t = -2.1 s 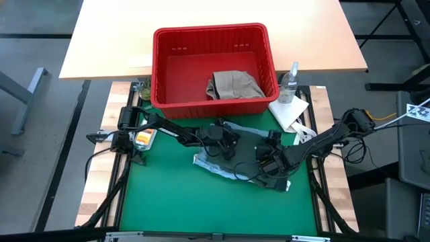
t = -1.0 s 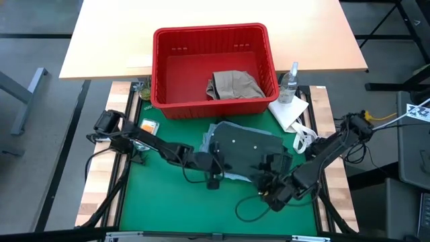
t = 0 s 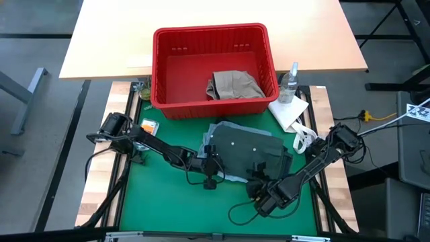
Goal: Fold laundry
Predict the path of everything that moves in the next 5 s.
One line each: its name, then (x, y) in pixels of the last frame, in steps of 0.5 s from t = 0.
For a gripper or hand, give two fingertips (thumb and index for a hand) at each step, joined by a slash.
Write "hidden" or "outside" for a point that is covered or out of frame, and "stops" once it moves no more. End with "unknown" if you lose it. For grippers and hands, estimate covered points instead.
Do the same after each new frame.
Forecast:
left gripper: (225, 165)/(222, 169) (227, 156)/(224, 160) (226, 137)/(224, 140) (207, 125)/(206, 128) (197, 114)/(196, 116) (197, 99)/(197, 101) (197, 92)/(197, 94) stops
right gripper: (250, 171)/(247, 175) (255, 168)/(251, 173) (255, 164)/(251, 169) (257, 145)/(254, 150) (279, 107)/(277, 112) (276, 72)/(271, 84) (255, 66)/(249, 76) (243, 65)/(236, 74) (239, 71)/(232, 80) (238, 79)/(232, 88) (238, 85)/(233, 93)
operator's hand: outside outside outside outside outside outside outside (243, 233)/(256, 227) (240, 230)/(254, 222) (239, 228)/(254, 218) (242, 227)/(255, 216)

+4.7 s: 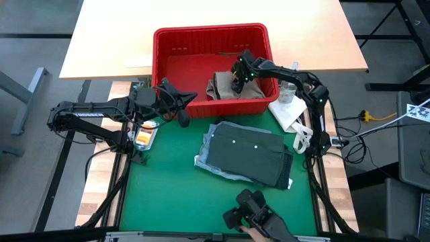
beige shorts: (235, 86) (235, 87) (234, 86) (232, 85) (229, 79) (232, 67) (235, 65) (239, 65) (239, 65) (239, 66) (236, 67)
left gripper: (198, 93)/(198, 95) (198, 93)/(198, 95) (198, 93)/(198, 95) (198, 93)/(198, 95) (198, 93)/(198, 95) (196, 89)/(196, 91) (205, 89)/(206, 94) (217, 90)/(220, 99) (222, 87)/(228, 96) (226, 81)/(234, 91) (224, 80)/(231, 86)
right gripper: (239, 83)/(233, 91) (238, 87)/(234, 94) (235, 86)/(233, 89) (233, 72)/(231, 74) (231, 58)/(230, 61) (237, 44)/(236, 47) (242, 39)/(241, 41) (246, 36)/(246, 38) (244, 38)/(244, 40) (241, 40)/(240, 42) (236, 42)/(235, 44)

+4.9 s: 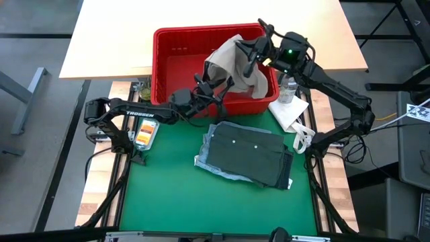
beige shorts: (236, 67) (235, 68) (233, 70) (229, 74) (223, 78) (215, 78) stops
left gripper: (224, 79)/(232, 86) (226, 84)/(229, 87) (217, 79)/(218, 81) (203, 73)/(204, 75) (195, 68)/(196, 70) (190, 61)/(191, 63) (189, 57)/(190, 59) stops
right gripper: (236, 42)/(236, 44) (233, 46)/(232, 48) (234, 45)/(234, 47) (231, 53)/(230, 56) (237, 52)/(232, 63) (236, 70)/(232, 83) (232, 89)/(230, 100) (234, 93)/(232, 101) (237, 92)/(235, 99) (239, 92)/(237, 96) (242, 87)/(240, 90)

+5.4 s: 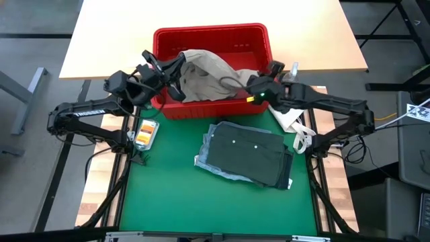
beige shorts: (213, 77) (212, 75) (204, 69) (204, 59) (214, 78) (216, 100) (210, 118) (203, 135) (197, 150) (198, 160) (201, 168)
left gripper: (183, 55)/(184, 57) (178, 56)/(179, 58) (161, 44)/(162, 46) (147, 28)/(149, 30) (159, 61)/(160, 63) (160, 98)/(160, 101) (156, 124)/(156, 126) (152, 146)/(151, 148) (149, 168)/(149, 171) (153, 189)/(152, 192) (156, 198)/(155, 201)
right gripper: (251, 77)/(250, 79) (260, 65)/(259, 67) (268, 48)/(267, 50) (267, 32)/(266, 35) (271, 59)/(270, 62) (269, 97)/(269, 99) (263, 129)/(263, 132) (257, 160)/(256, 162) (251, 188)/(250, 190) (245, 202)/(244, 204) (244, 204)/(243, 207)

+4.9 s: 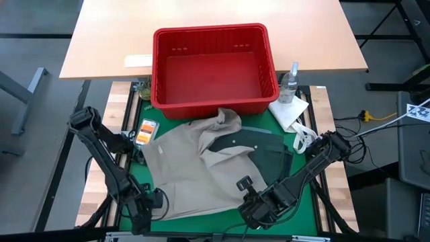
beige shorts: (201, 168) (202, 170) (202, 174) (202, 174) (202, 174) (202, 174) (202, 174) (202, 174) (202, 174) (203, 174) (209, 171)
left gripper: (156, 198)/(155, 200) (157, 198)/(156, 202) (161, 194)/(155, 204) (164, 192)/(158, 202) (175, 185)/(169, 196) (181, 178)/(174, 189) stops
right gripper: (244, 204)/(243, 207) (245, 205)/(243, 208) (247, 202)/(243, 212) (250, 192)/(246, 204) (264, 165)/(261, 177) (273, 152)/(271, 165) (270, 149)/(270, 162) (260, 151)/(261, 163) (253, 154)/(254, 162) (254, 153)/(255, 156) (261, 143)/(261, 146)

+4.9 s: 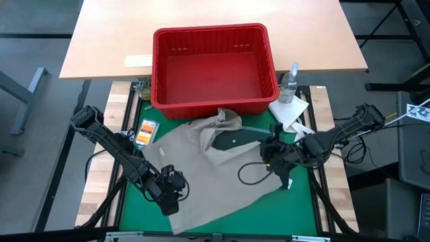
beige shorts: (208, 171) (212, 170) (212, 170) (212, 170) (212, 170) (212, 170) (212, 170) (212, 169) (213, 168) (216, 166) (216, 166)
left gripper: (183, 177)/(177, 188) (183, 177)/(177, 188) (183, 177)/(177, 188) (187, 185)/(180, 195) (190, 190)/(185, 200) (194, 185)/(190, 193) (196, 182)/(191, 190) (195, 180)/(191, 187) (193, 178)/(189, 184) stops
right gripper: (261, 143)/(261, 146) (261, 142)/(262, 145) (264, 139)/(265, 146) (270, 138)/(271, 148) (266, 136)/(268, 147) (246, 125)/(248, 137) (230, 119)/(231, 129) (229, 119)/(230, 125) (238, 117)/(239, 120) (251, 114)/(252, 117) (252, 114)/(252, 117)

